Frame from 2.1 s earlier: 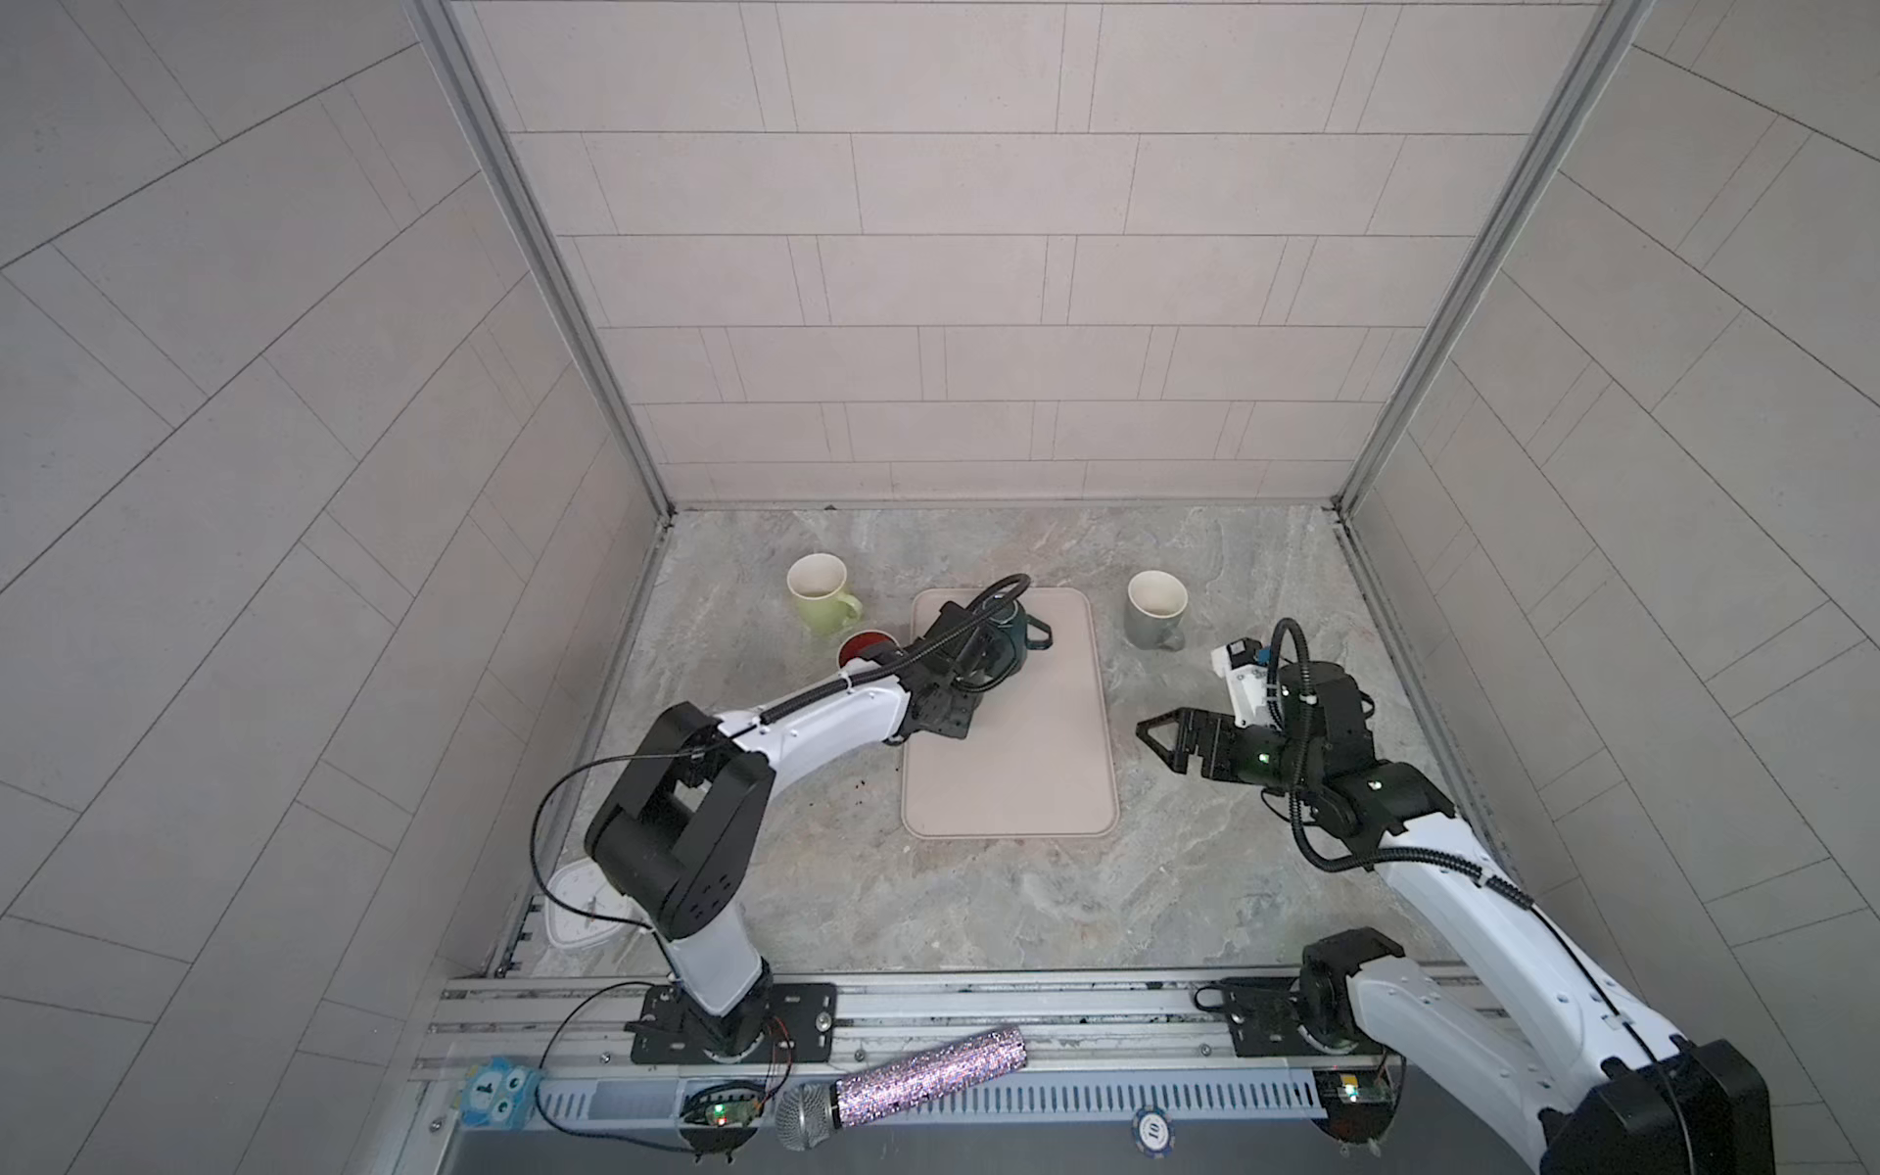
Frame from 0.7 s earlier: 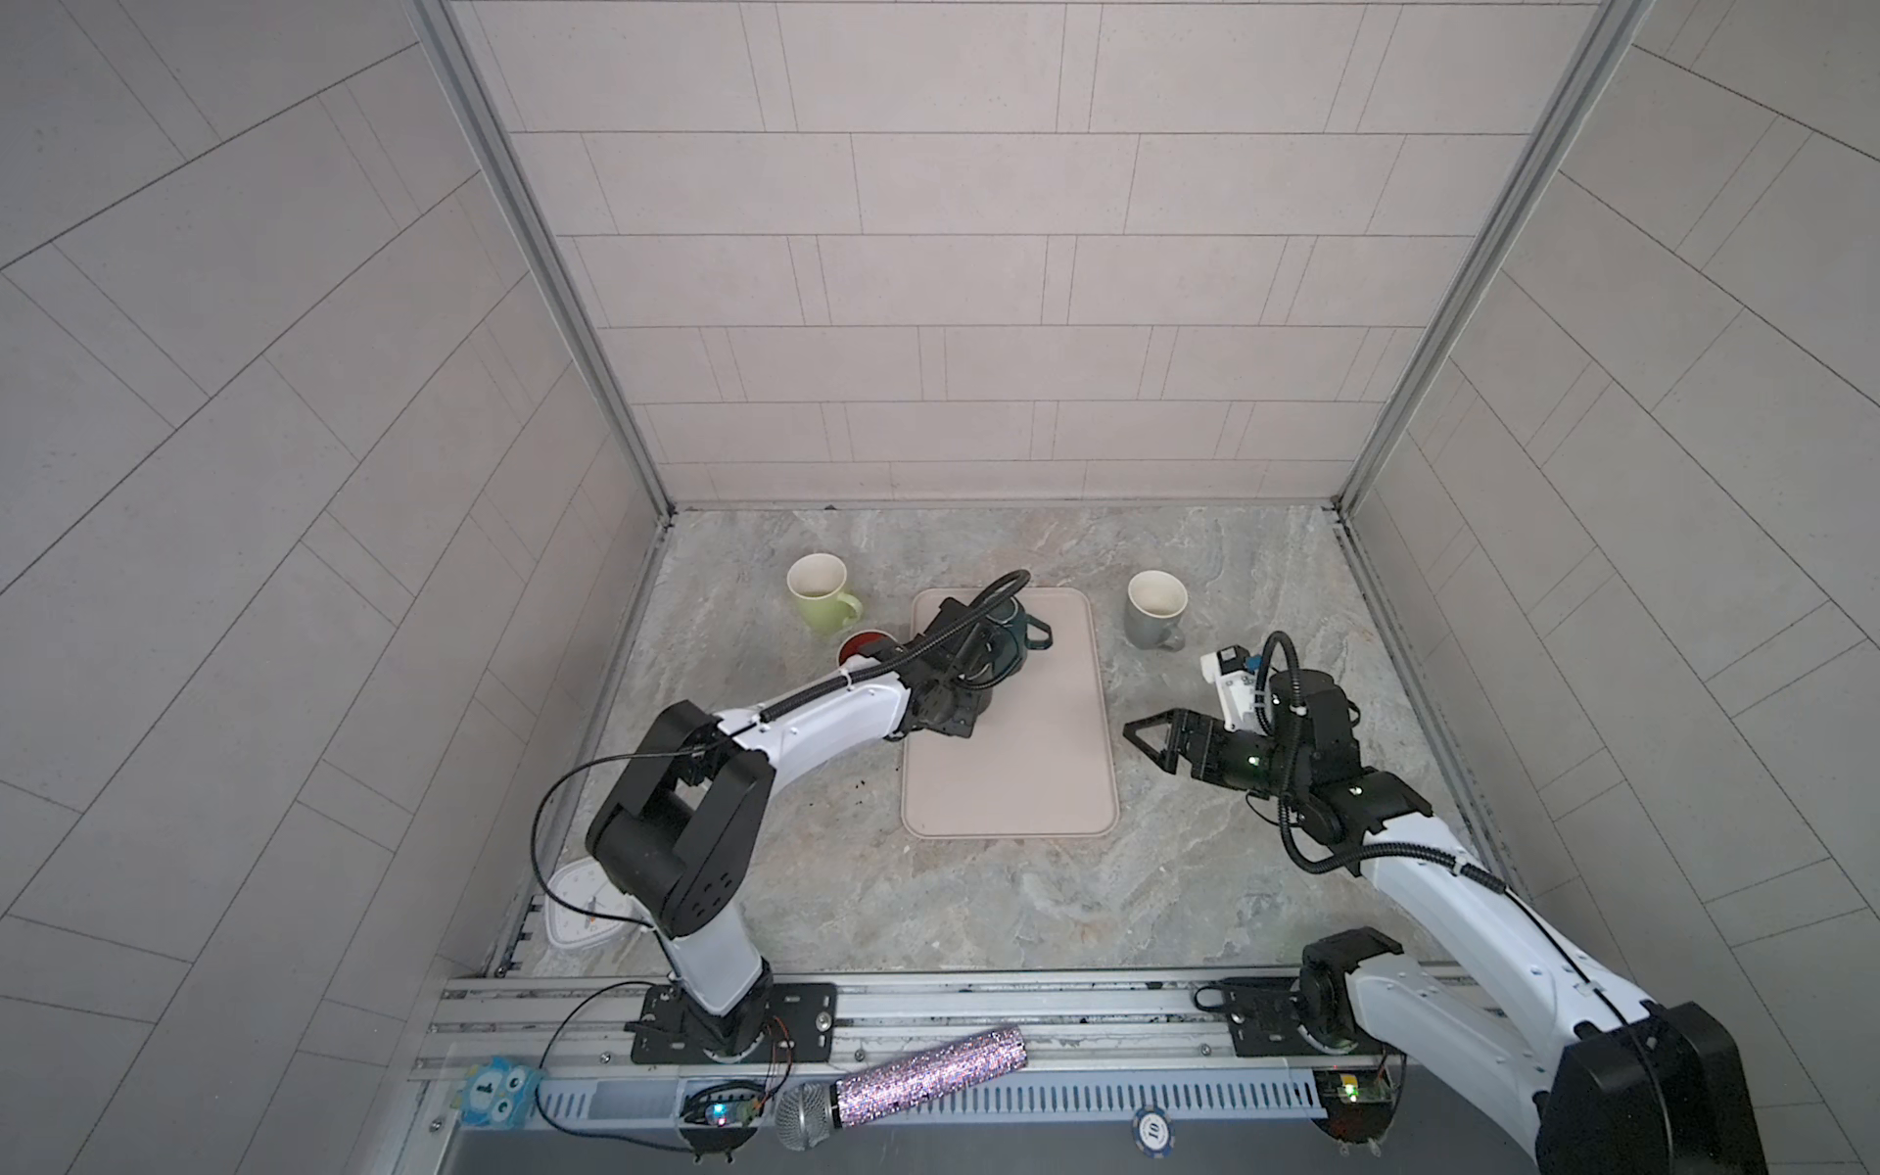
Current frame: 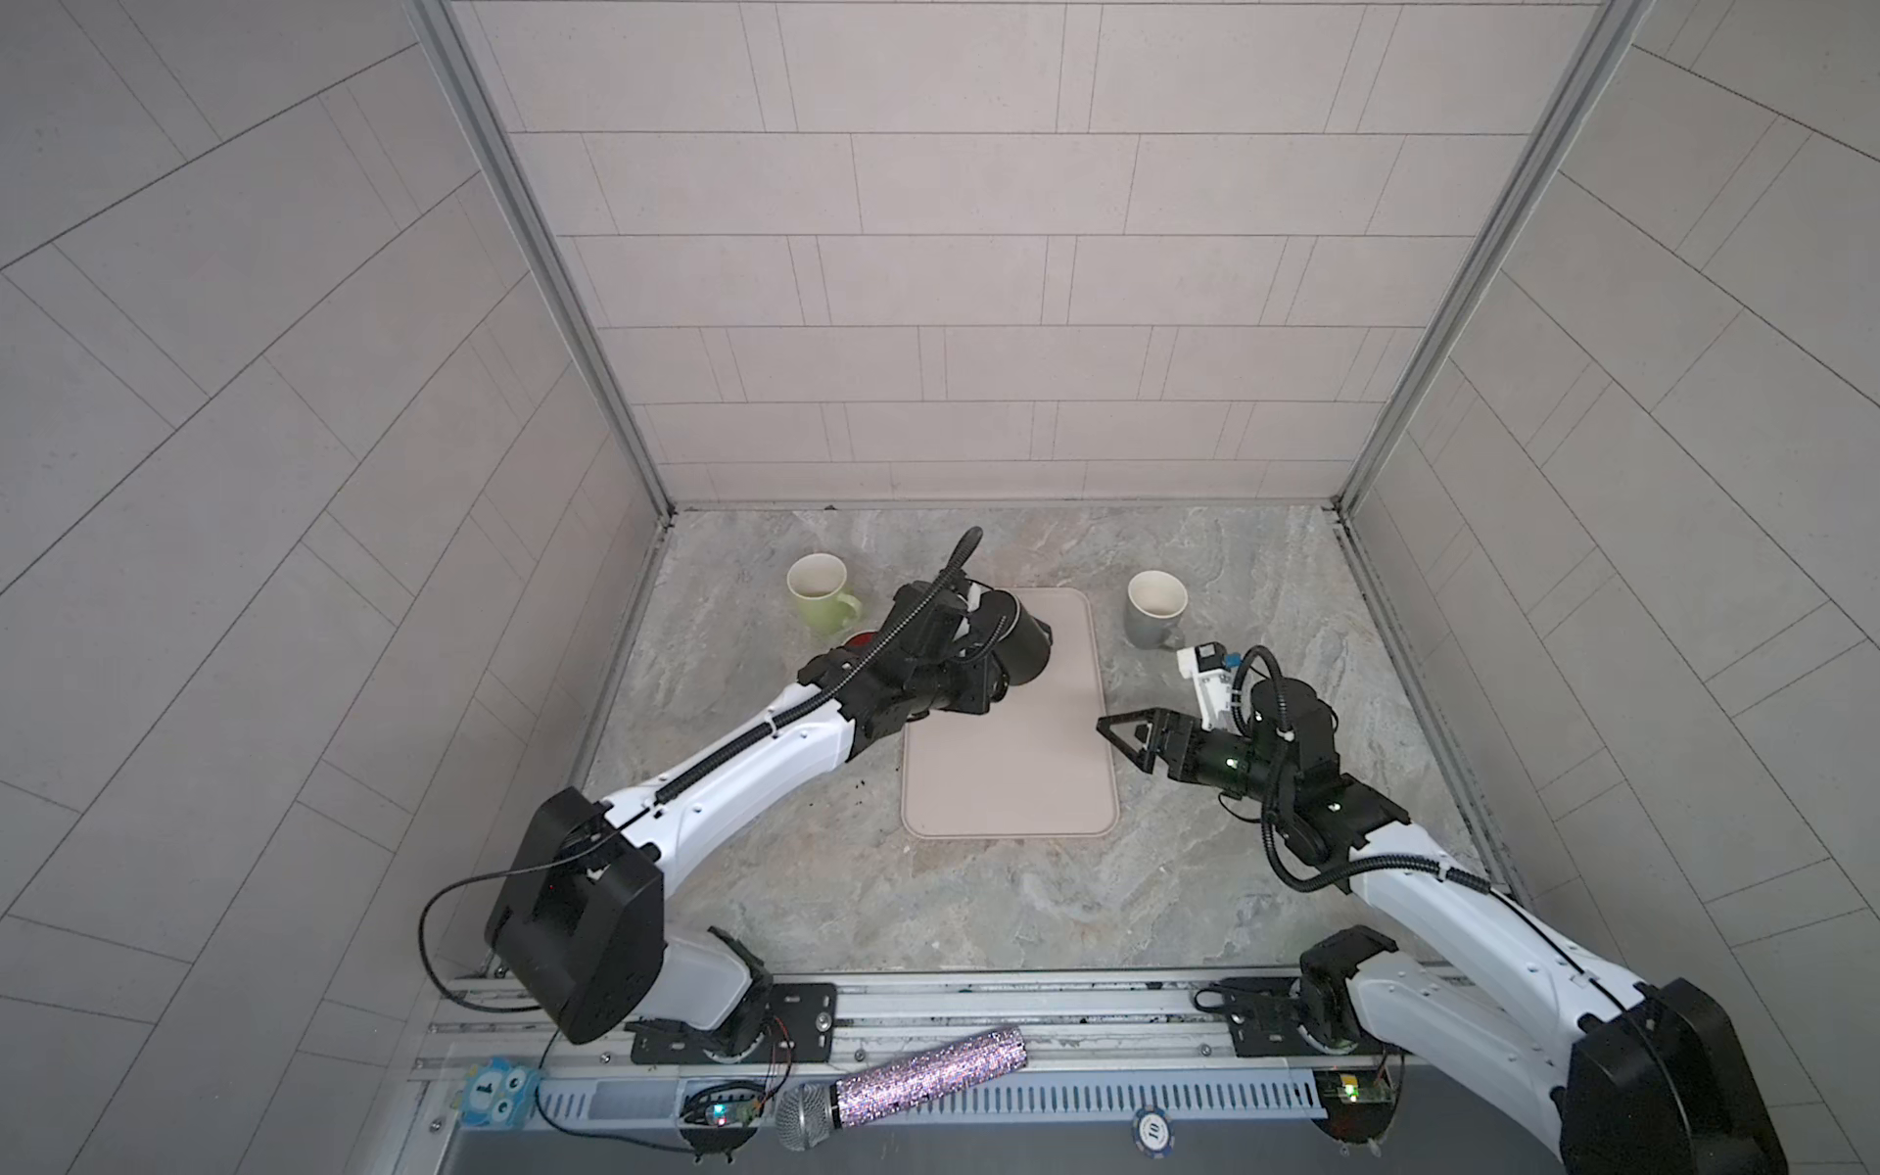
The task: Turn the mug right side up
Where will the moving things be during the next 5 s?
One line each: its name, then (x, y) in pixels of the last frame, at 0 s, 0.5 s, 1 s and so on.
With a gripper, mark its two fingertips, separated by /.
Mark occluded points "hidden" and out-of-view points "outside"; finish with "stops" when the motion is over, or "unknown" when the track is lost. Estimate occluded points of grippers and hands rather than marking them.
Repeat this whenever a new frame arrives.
black mug: (1010, 643) (1052, 630) (1076, 612) (1091, 627) (1096, 618) (1099, 610) (1100, 603) (1094, 595) (1082, 595) (1071, 599) (1081, 624)
left gripper: (1005, 693)/(996, 681) (1044, 682)/(1038, 670) (1066, 662)/(1060, 650) (1076, 674)/(1070, 663) (1082, 669)/(1076, 657) stops
right gripper: (1096, 726)/(1101, 717) (1077, 706)/(1083, 695) (1073, 691)/(1080, 682) (1079, 683)/(1090, 671) (1082, 674)/(1093, 662) (1085, 665)/(1097, 654) (1094, 656)/(1106, 644) (1101, 647)/(1113, 635) (1099, 645)/(1110, 633) (1091, 648)/(1103, 637) (1096, 670)/(1106, 658)

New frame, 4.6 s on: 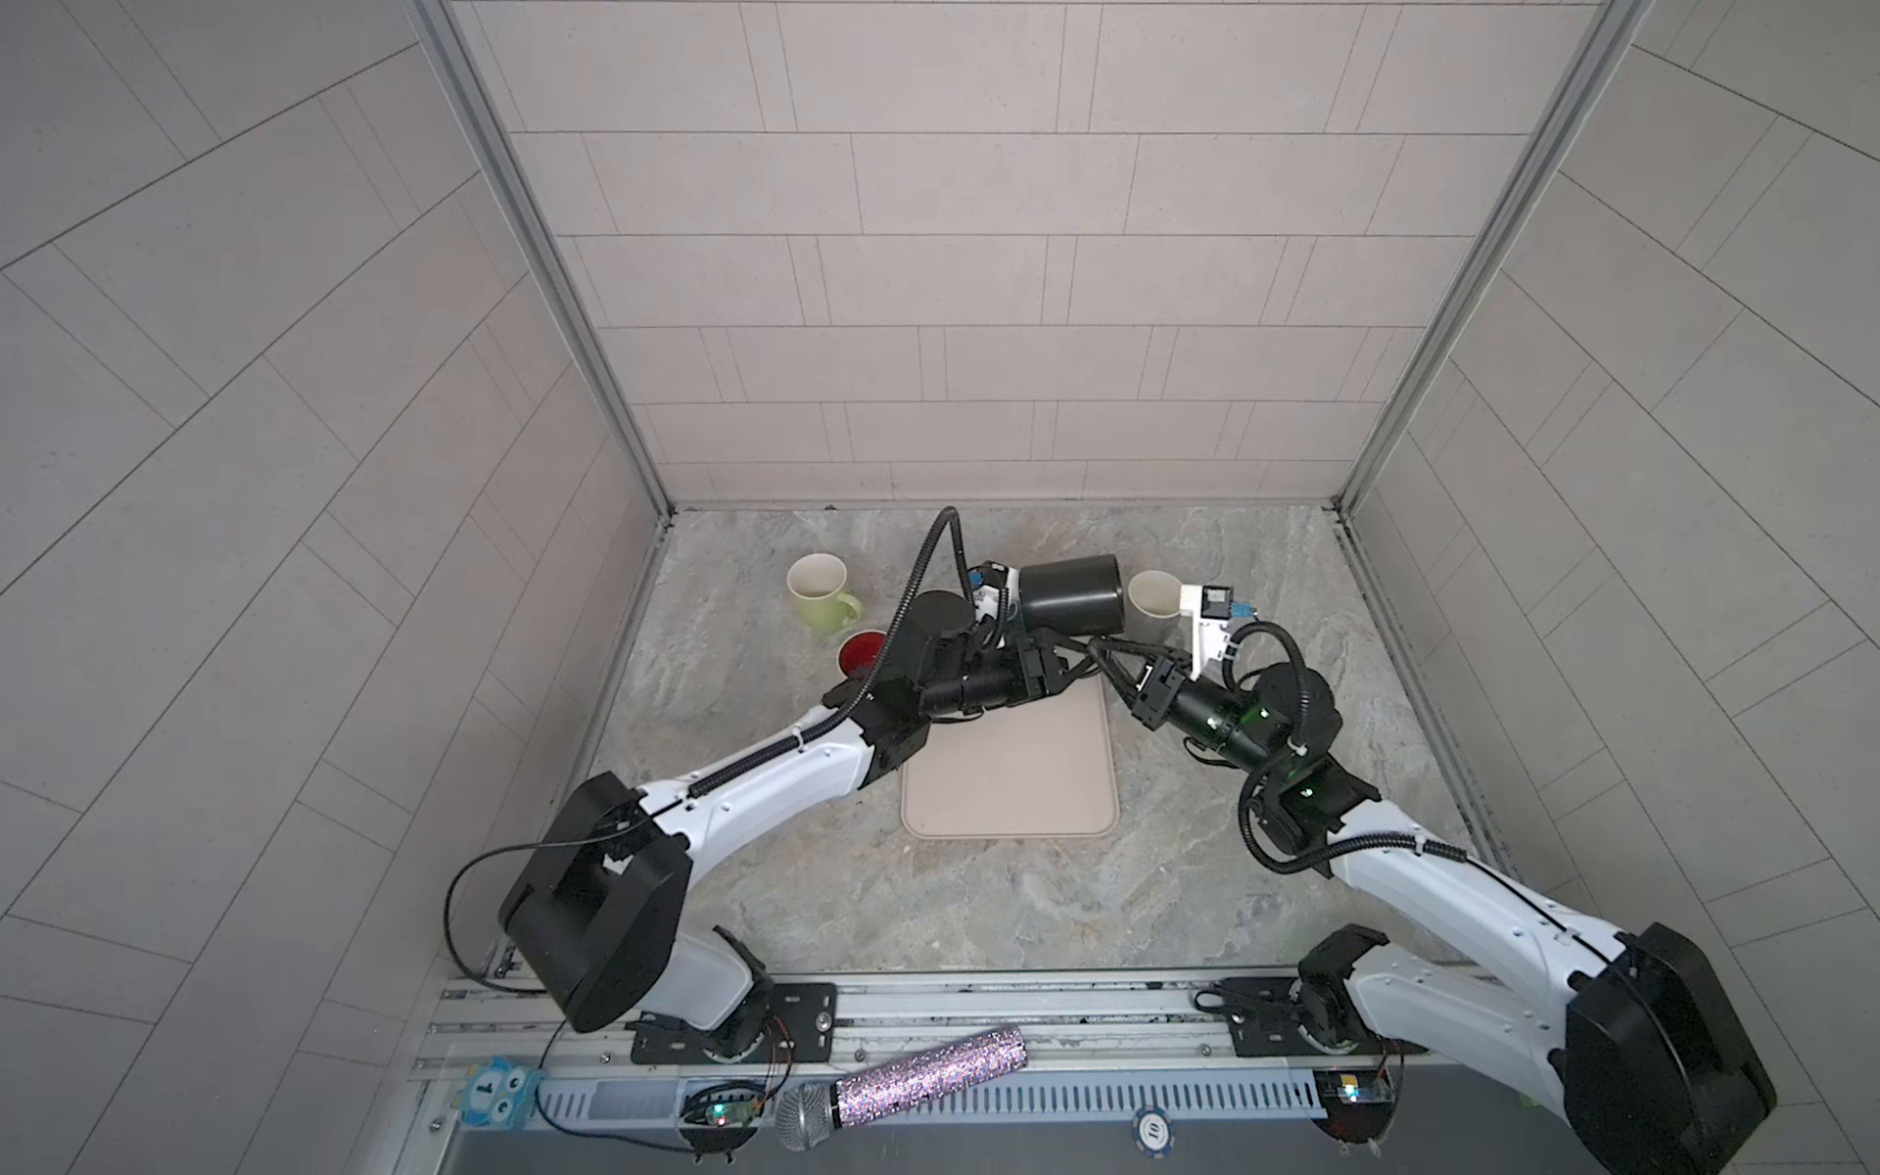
black mug: (1069, 599) (1084, 630) (1110, 665) (1163, 683) (1192, 680) stops
left gripper: (1096, 661)/(1084, 640) (1088, 661)/(1078, 644) (1084, 660)/(1075, 646) (1082, 659)/(1074, 647) (1071, 662)/(1065, 651) (1055, 666)/(1046, 654) (1046, 670)/(1038, 659) (1043, 651)/(1030, 643) (1045, 622)/(1026, 618) (1056, 639)/(1035, 626) (1047, 656)/(1036, 629)
right gripper: (1090, 649)/(1101, 637) (1097, 675)/(1107, 663) (1118, 704)/(1126, 691) (1163, 727)/(1171, 713) (1184, 727)/(1197, 716) (1184, 723)/(1201, 714) (1191, 723)/(1211, 698) (1197, 725)/(1216, 696) (1198, 729)/(1216, 709) (1195, 733)/(1213, 716) (1195, 739)/(1210, 725)

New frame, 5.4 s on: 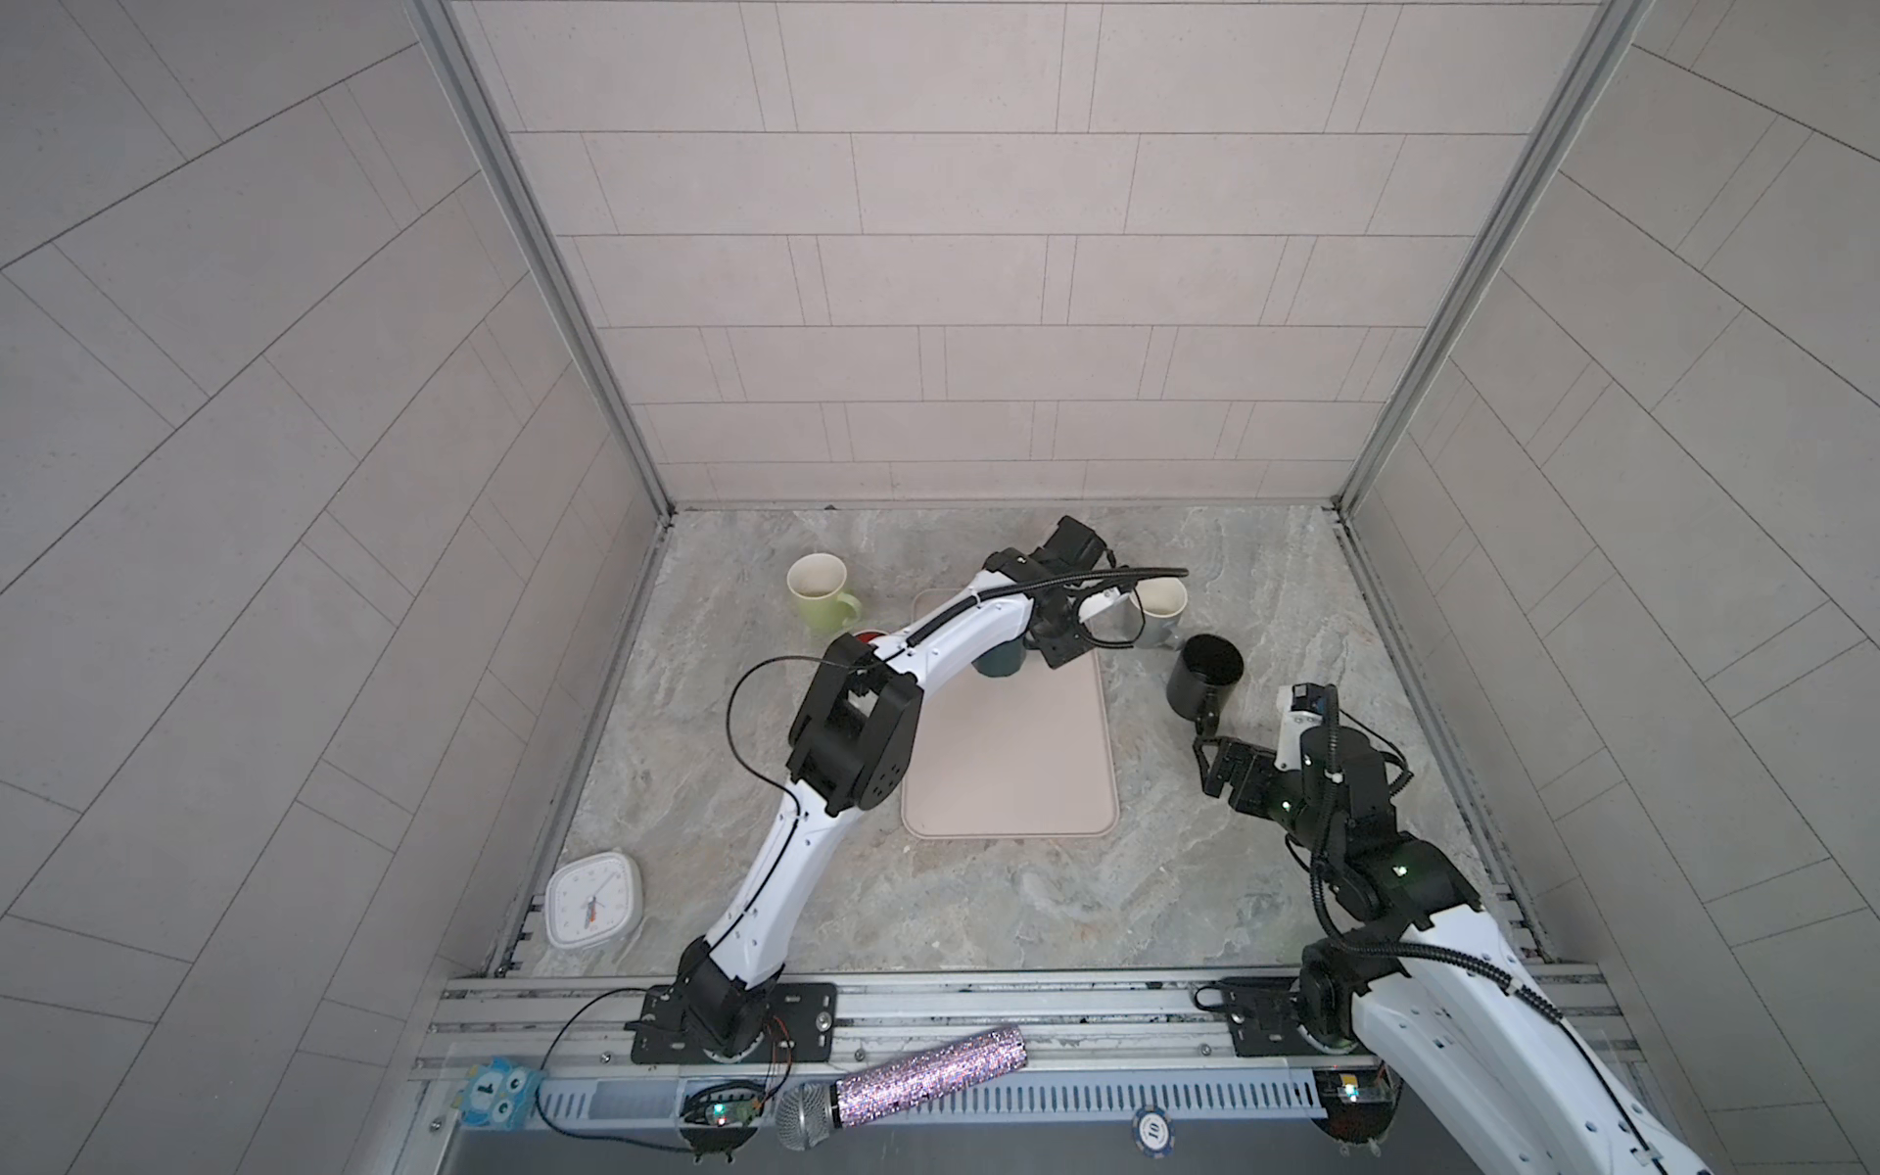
teal mug: (1005, 634) (998, 636) (990, 637) (978, 640) (972, 644) (967, 646) (966, 646) (964, 646) (963, 646) (961, 652) (959, 668)
left gripper: (1043, 661)/(1031, 632) (1034, 655)/(1025, 630) (1026, 650)/(1020, 629) (1016, 652)/(1010, 632) (1006, 664)/(1000, 637) (999, 661)/(990, 637) (997, 665)/(989, 642) (995, 669)/(988, 647) stops

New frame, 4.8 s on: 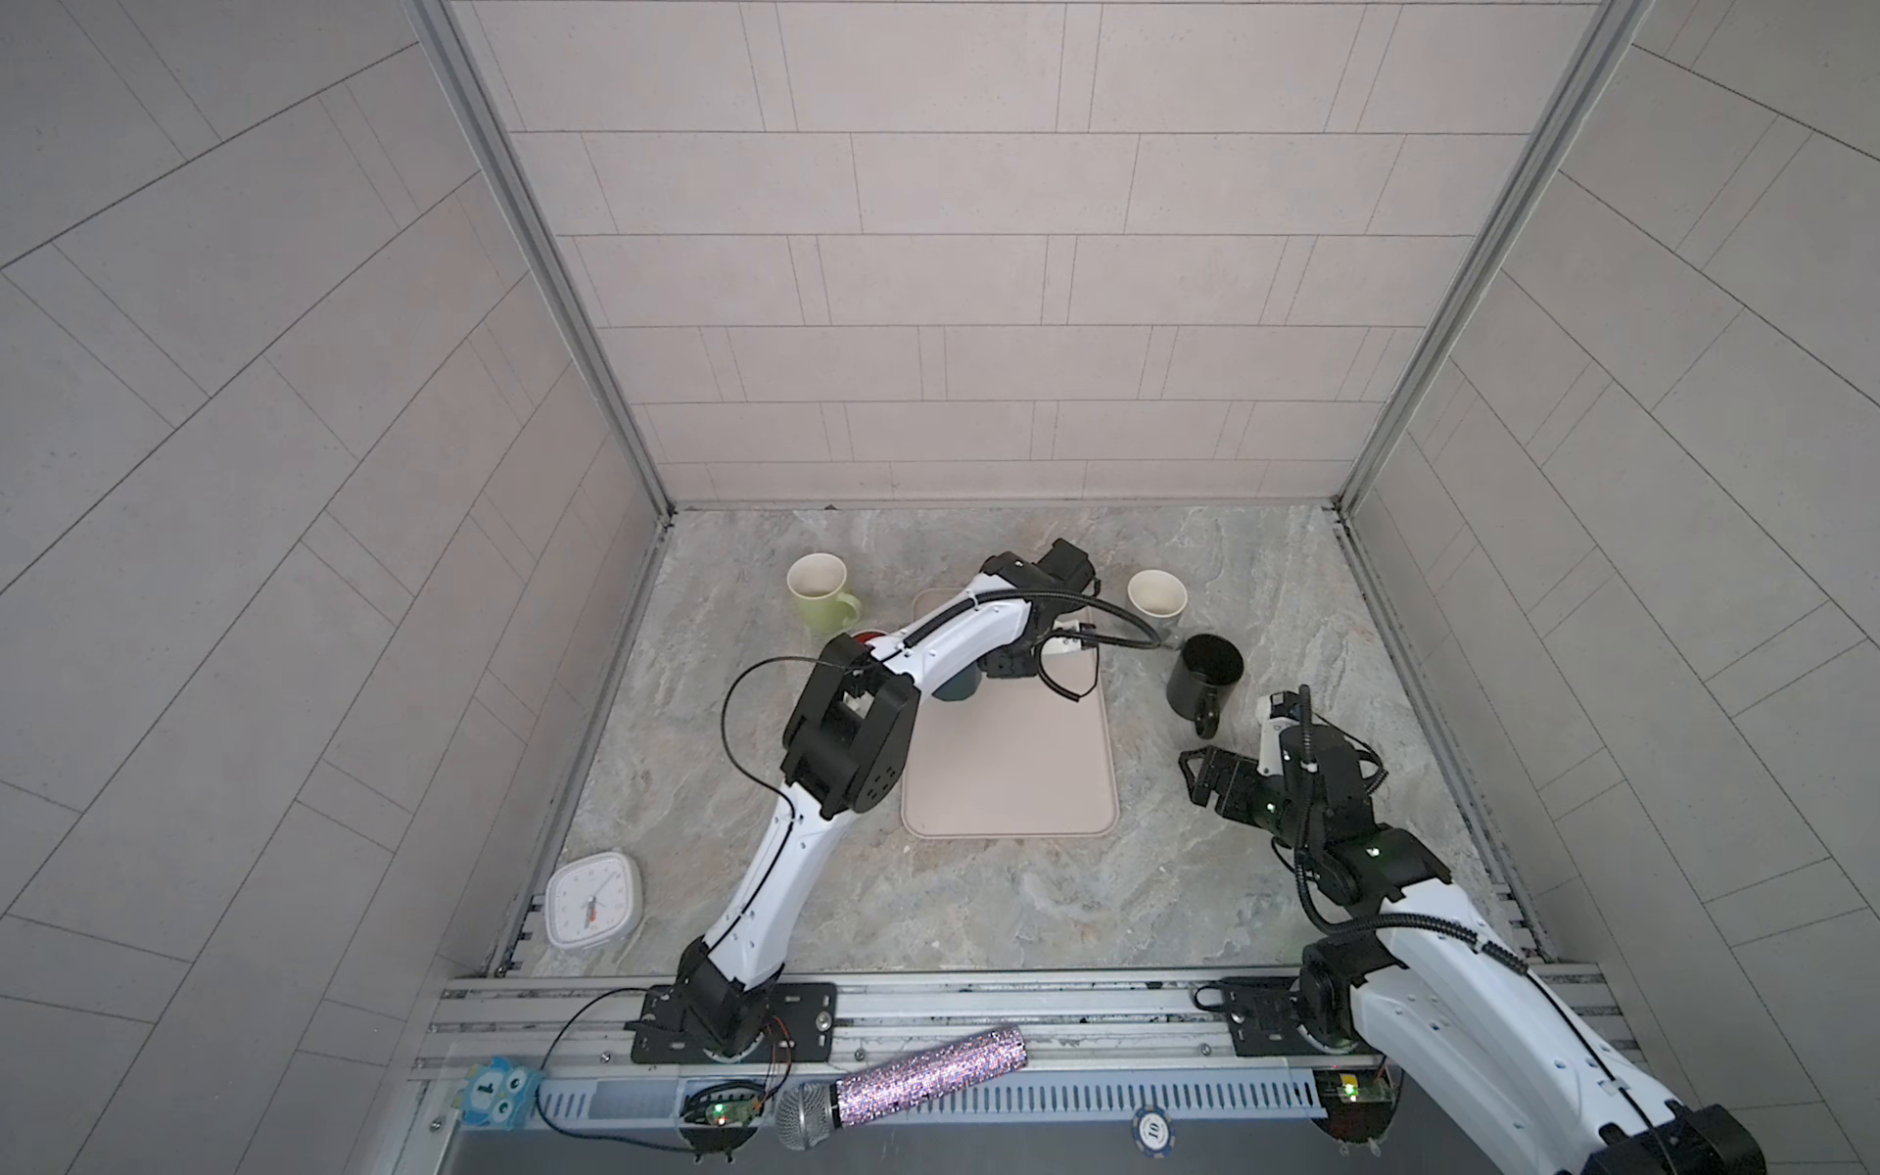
teal mug: (958, 661) (960, 679) (956, 686) (985, 682) (1016, 674) (1037, 662) (1052, 663) (1045, 657) (983, 645) (868, 642) (803, 658)
left gripper: (987, 673)/(981, 658) (993, 676)/(987, 661) (993, 676)/(984, 663) (1003, 667)/(992, 657) (1015, 659)/(1004, 650) (1025, 655)/(1016, 644) (1029, 658)/(1022, 645) (1017, 648)/(1011, 635) (956, 645)/(949, 634) (846, 667)/(836, 657) (783, 690)/(771, 681)
right gripper: (1178, 758)/(1190, 749) (1178, 758)/(1190, 749) (1178, 758)/(1190, 749) (1171, 746)/(1181, 736) (1155, 735)/(1163, 723) (1126, 729)/(1135, 717) (1106, 721)/(1114, 709) stops

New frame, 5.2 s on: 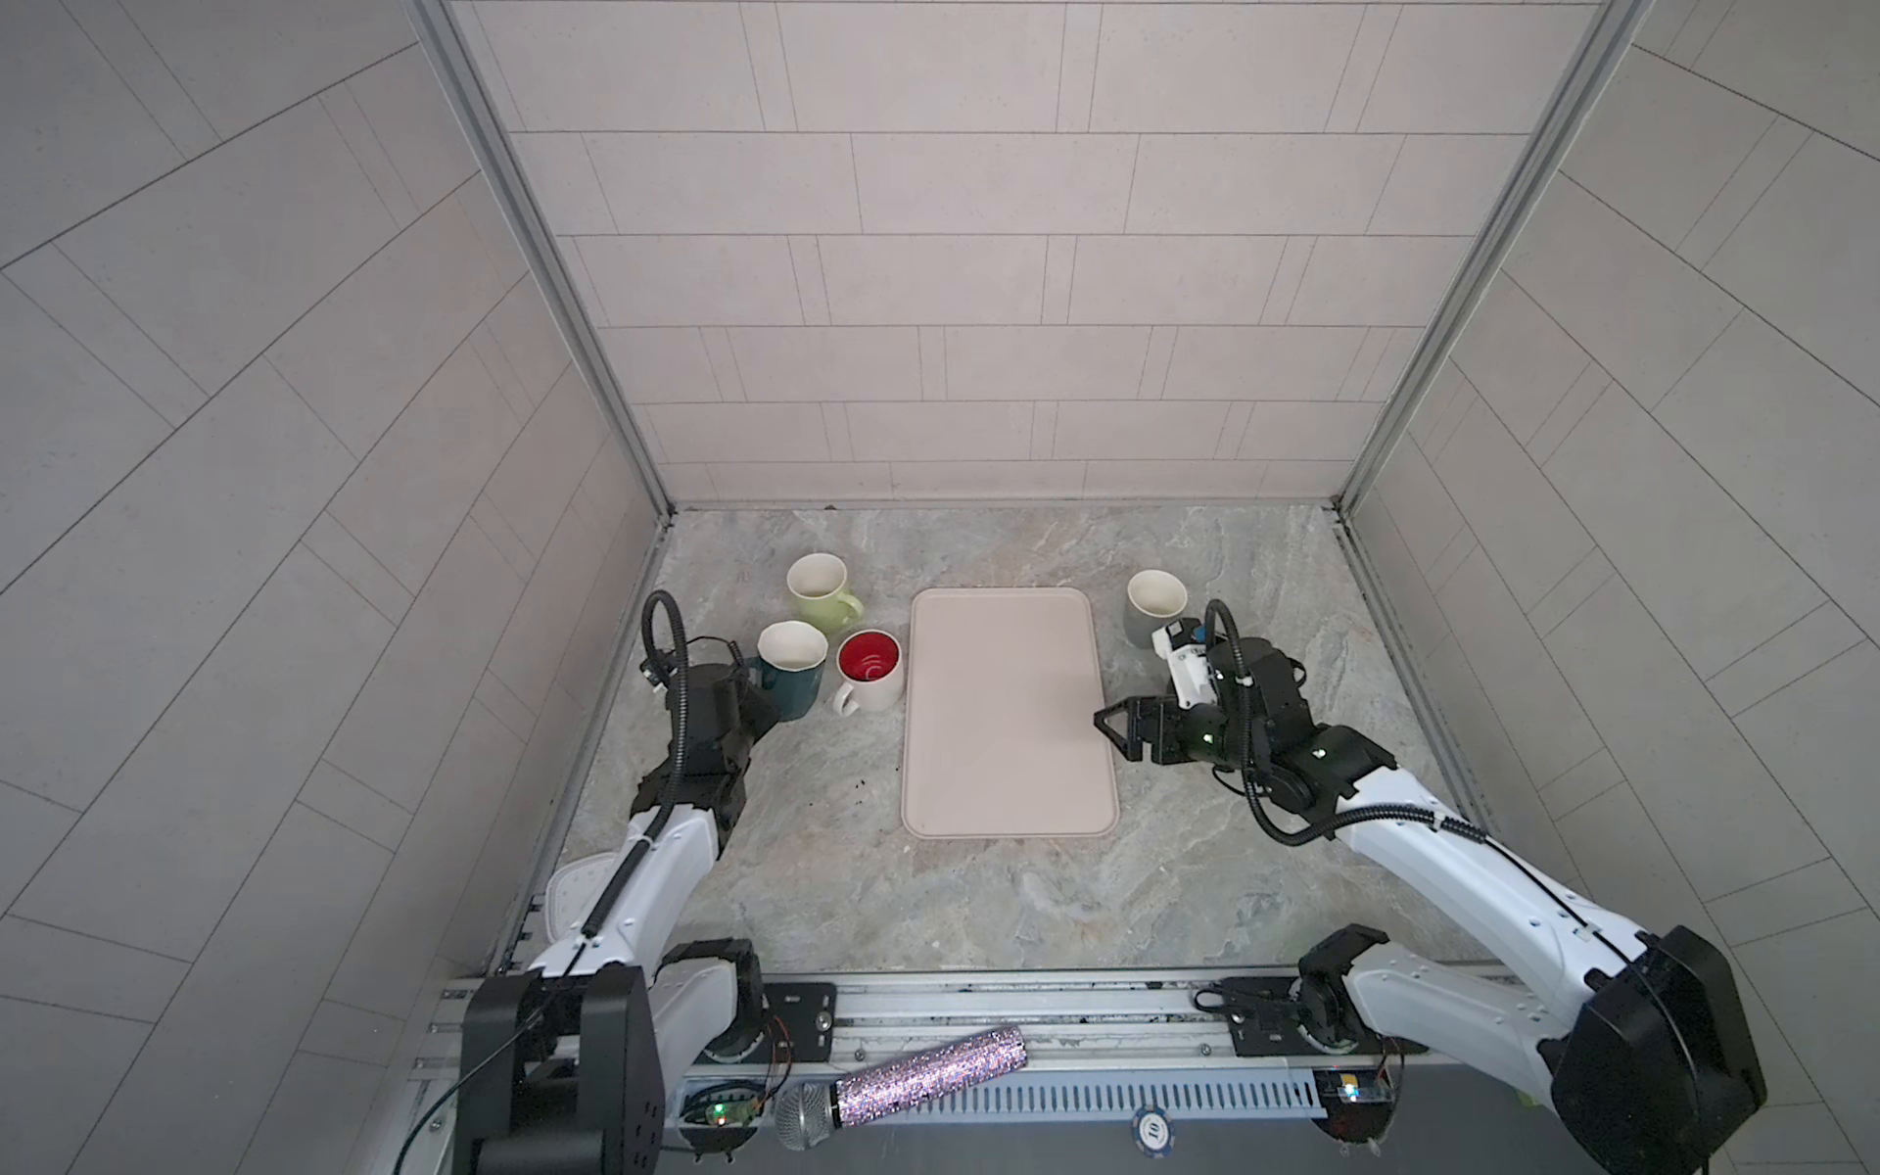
left gripper: (770, 699)/(758, 690) (775, 708)/(764, 699) (790, 708)/(764, 684) (793, 697)/(754, 662) (789, 696)/(748, 660) (781, 692)/(743, 654) (781, 681)/(743, 646) (779, 679)/(743, 646) (775, 681)/(746, 652) (780, 686)/(751, 655) (800, 687)/(775, 660)
right gripper: (1093, 720)/(1101, 708) (1093, 720)/(1101, 708) (1096, 717)/(1101, 705) (1097, 714)/(1104, 702) (1144, 707)/(1161, 685) (1225, 695)/(1255, 657) (1251, 687)/(1272, 649) (1245, 693)/(1263, 658) (1213, 687)/(1231, 652) stops

